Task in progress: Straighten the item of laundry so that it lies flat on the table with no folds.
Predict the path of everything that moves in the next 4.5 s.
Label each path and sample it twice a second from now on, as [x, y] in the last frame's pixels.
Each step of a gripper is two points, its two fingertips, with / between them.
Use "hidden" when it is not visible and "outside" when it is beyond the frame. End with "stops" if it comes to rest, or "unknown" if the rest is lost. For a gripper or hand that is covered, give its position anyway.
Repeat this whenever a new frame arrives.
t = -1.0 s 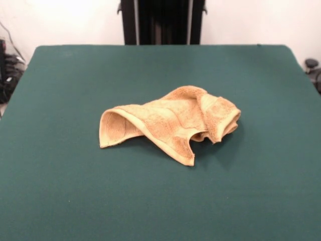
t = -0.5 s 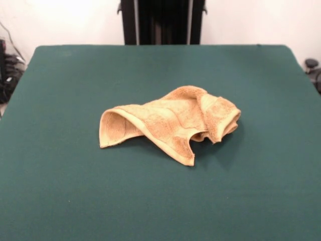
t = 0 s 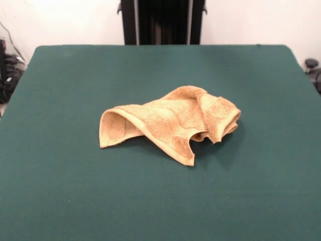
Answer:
gripper: outside [197, 31]/[197, 31] [187, 60]/[187, 60] [179, 71]/[179, 71] [178, 71]/[178, 71] [180, 53]/[180, 53] [179, 40]/[179, 40] [180, 32]/[180, 32] [180, 25]/[180, 25] [182, 23]/[182, 23]

